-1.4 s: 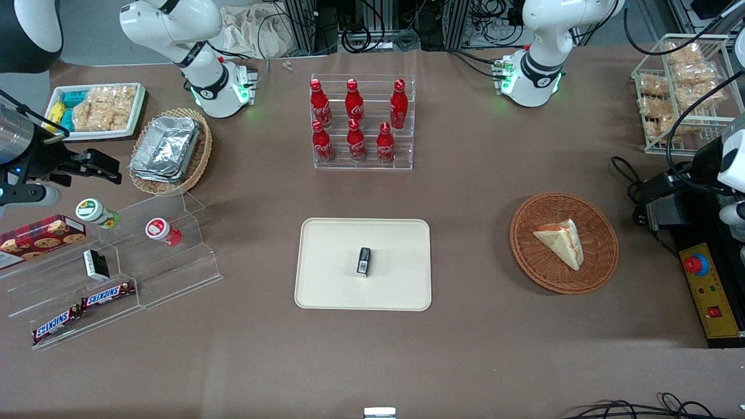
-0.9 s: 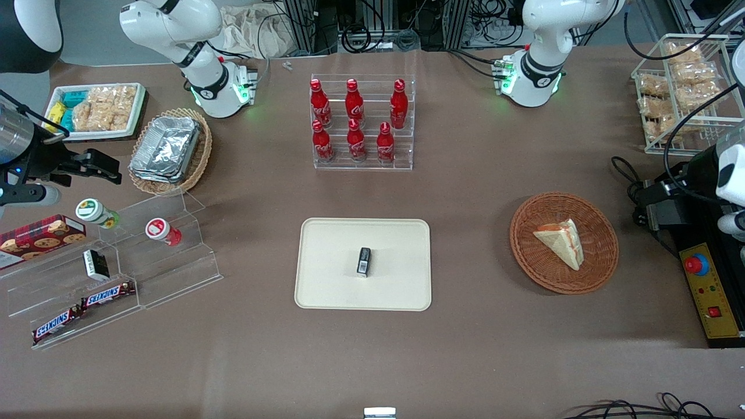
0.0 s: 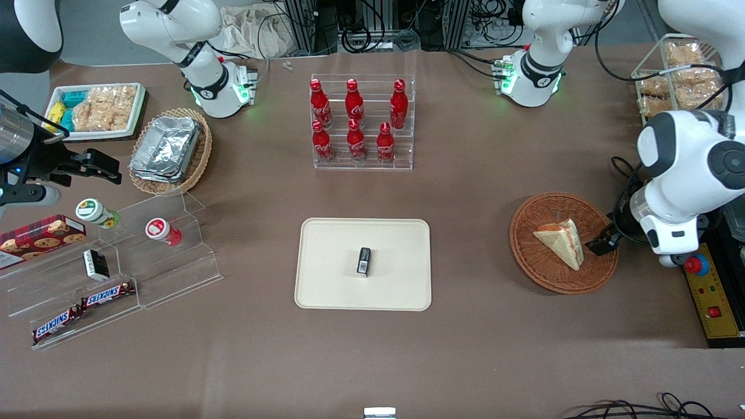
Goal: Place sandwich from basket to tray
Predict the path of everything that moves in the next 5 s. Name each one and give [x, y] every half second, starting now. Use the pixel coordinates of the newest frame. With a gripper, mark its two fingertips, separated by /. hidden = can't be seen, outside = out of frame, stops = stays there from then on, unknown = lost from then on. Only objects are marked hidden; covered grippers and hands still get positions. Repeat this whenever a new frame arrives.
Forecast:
triangular sandwich: [562, 242] [562, 242] [562, 242] [560, 244] [572, 241] [580, 228] [518, 241] [451, 268] hidden hidden [416, 265]
gripper: [596, 251]/[614, 224] [578, 258]/[593, 232] [566, 256]/[580, 231] [561, 253]/[570, 235] [572, 248]/[576, 242] [597, 225]/[602, 220] [516, 239]/[523, 237] [445, 265]/[452, 264] [416, 258]/[423, 257] [410, 264]/[431, 262] [423, 263]/[458, 260]

